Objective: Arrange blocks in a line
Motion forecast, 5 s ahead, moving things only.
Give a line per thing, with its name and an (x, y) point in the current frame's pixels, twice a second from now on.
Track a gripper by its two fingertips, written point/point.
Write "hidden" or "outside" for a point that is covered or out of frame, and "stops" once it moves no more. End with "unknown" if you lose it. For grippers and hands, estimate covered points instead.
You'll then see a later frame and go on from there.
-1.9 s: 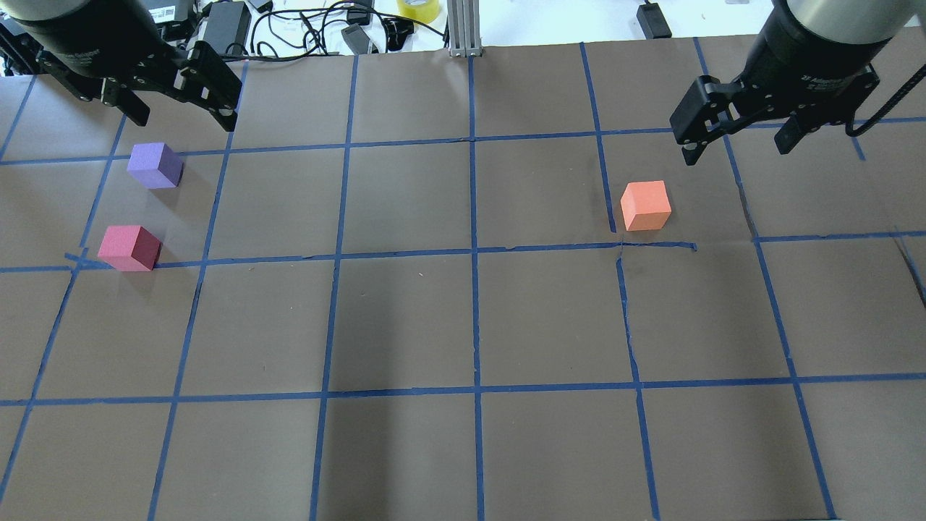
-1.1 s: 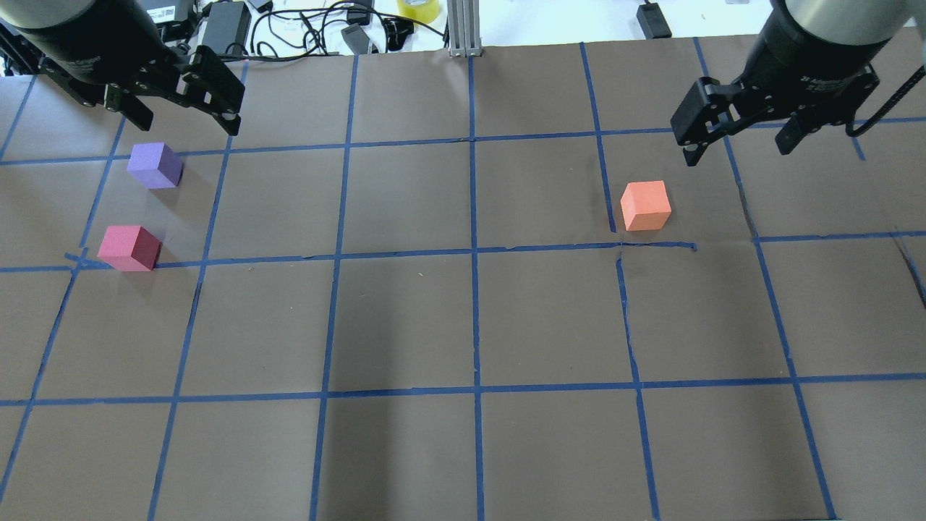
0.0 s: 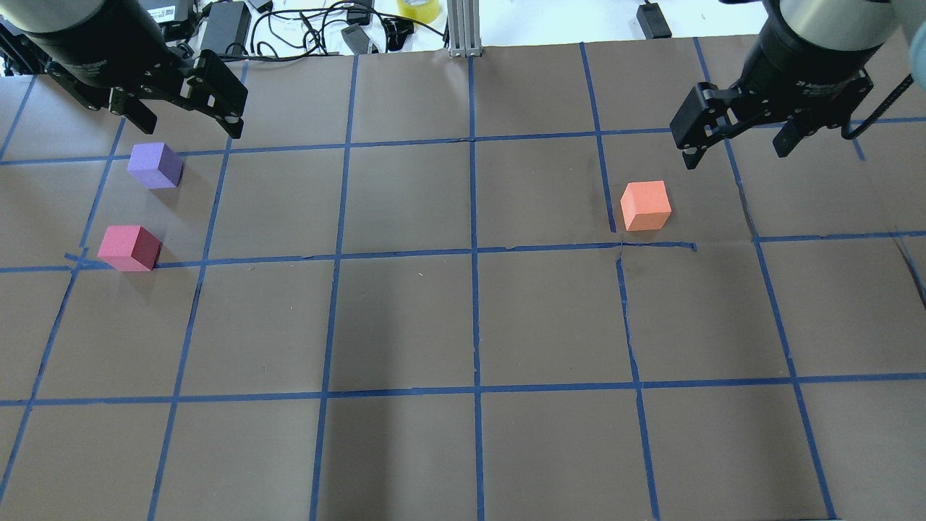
orange block: (645, 205) (645, 205) (645, 205) (645, 205) (645, 205) (645, 205) (645, 205) (644, 197) (639, 187) (537, 165) (461, 173)
robot's left gripper: (158, 128)/(237, 131) (158, 129)/(237, 131) (156, 128)/(235, 130) (156, 110)/(236, 113) stops
robot's right gripper: (692, 160)/(775, 150) (690, 162)/(773, 152) (667, 163)/(739, 155) (647, 163)/(708, 158) (634, 181)/(688, 177) (629, 193)/(681, 189) (626, 199)/(676, 196) (635, 198)/(665, 196) (605, 171)/(636, 171) (509, 157)/(539, 158) (448, 167)/(477, 168)

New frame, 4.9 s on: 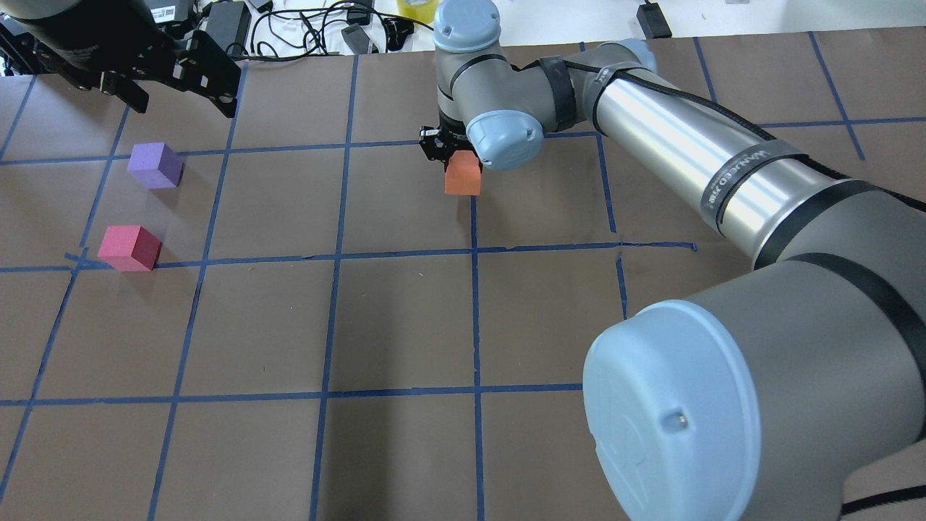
orange block: (463, 172) (442, 183) (438, 186) (436, 188) (435, 188) (435, 188) (435, 188) (435, 188) (435, 188) (435, 188) (383, 160)
robot's left gripper: (150, 107)/(231, 109) (149, 107)/(231, 110) (152, 113)/(233, 115) (157, 118)/(236, 120) (166, 128)/(243, 129) (218, 133)/(291, 126) (343, 146)/(402, 135) (403, 169)/(453, 161) (414, 174)/(462, 168) (416, 177)/(460, 172) (380, 150)/(407, 148)
robot's right gripper: (453, 166)/(482, 167) (428, 182)/(456, 182) (415, 180)/(461, 183) (422, 157)/(475, 160) (479, 124)/(542, 122) (579, 132)/(649, 127) (594, 135)/(666, 130) (621, 139)/(695, 133) (645, 159)/(724, 152) (652, 169)/(732, 160) (666, 159)/(745, 150)

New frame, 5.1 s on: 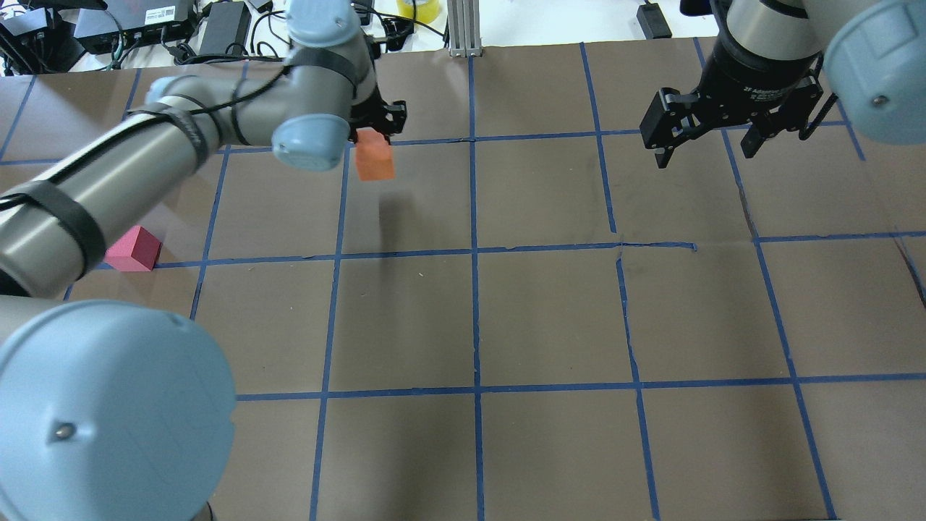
orange block: (373, 155) (250, 154) (134, 155) (111, 176) (113, 183) (123, 188) (131, 195) (139, 201) (139, 205) stops
robot's left gripper: (361, 143)/(386, 139) (223, 124)/(245, 113) (123, 148)/(146, 137) (100, 170)/(124, 165) (108, 173)/(131, 169) (122, 178)/(144, 176) (137, 187)/(157, 185) (137, 190)/(157, 188) (138, 193)/(159, 191) (136, 200)/(158, 198) (131, 202)/(162, 198)
robot's right gripper: (664, 159)/(743, 151) (658, 159)/(737, 152) (646, 160)/(723, 154) stops

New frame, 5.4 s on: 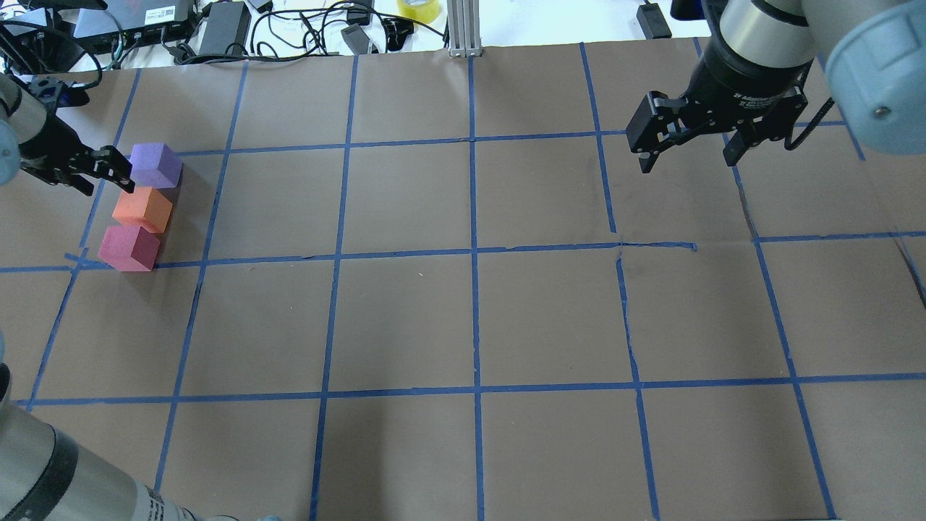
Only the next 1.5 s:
robot's left gripper: (99, 193)/(136, 190) (19, 169)/(70, 165) (89, 143)/(154, 138) (171, 139)/(242, 135)

